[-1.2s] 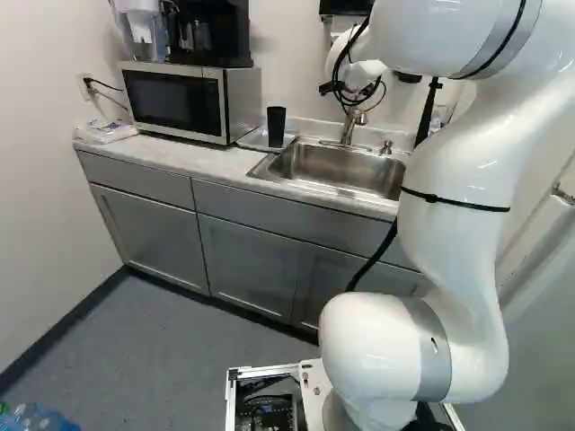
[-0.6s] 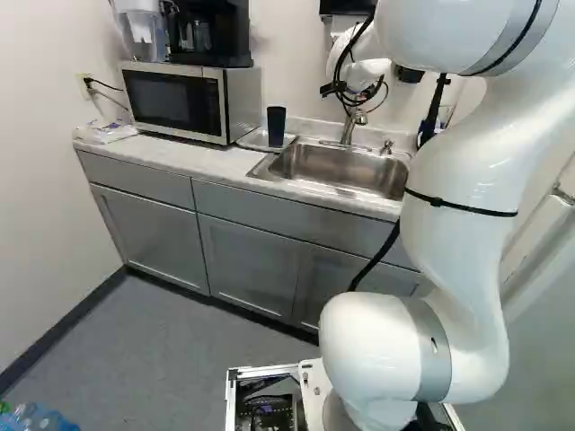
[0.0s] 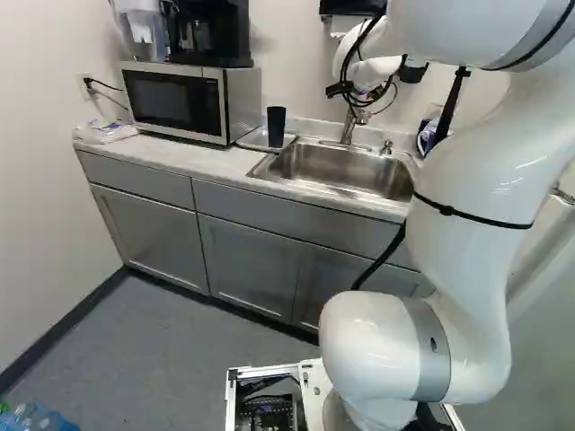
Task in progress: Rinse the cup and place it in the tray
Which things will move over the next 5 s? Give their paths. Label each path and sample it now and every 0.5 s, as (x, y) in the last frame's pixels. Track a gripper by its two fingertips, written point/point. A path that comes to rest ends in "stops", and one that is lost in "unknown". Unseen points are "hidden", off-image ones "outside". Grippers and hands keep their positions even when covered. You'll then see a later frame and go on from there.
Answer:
black robot gripper: (358, 87)/(368, 89) (364, 89)/(375, 90) (371, 96)/(381, 98) (374, 103)/(385, 105) stops

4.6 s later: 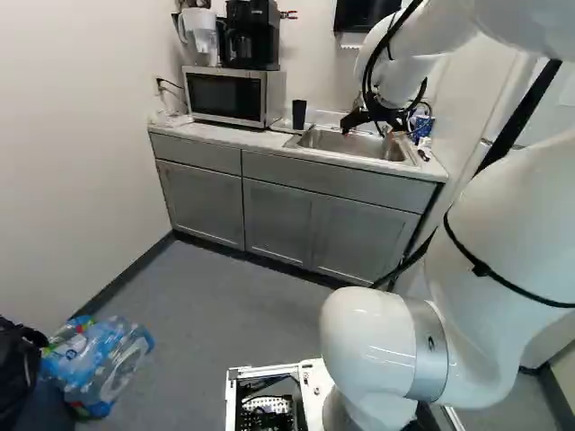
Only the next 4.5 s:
black robot gripper: (375, 104)/(385, 106) (375, 104)/(385, 106) (373, 106)/(384, 107) (372, 107)/(382, 109) (367, 112)/(378, 114) (360, 121)/(371, 123) (349, 137)/(360, 139) (341, 157)/(352, 159) (338, 173)/(348, 174) (335, 188)/(345, 190)

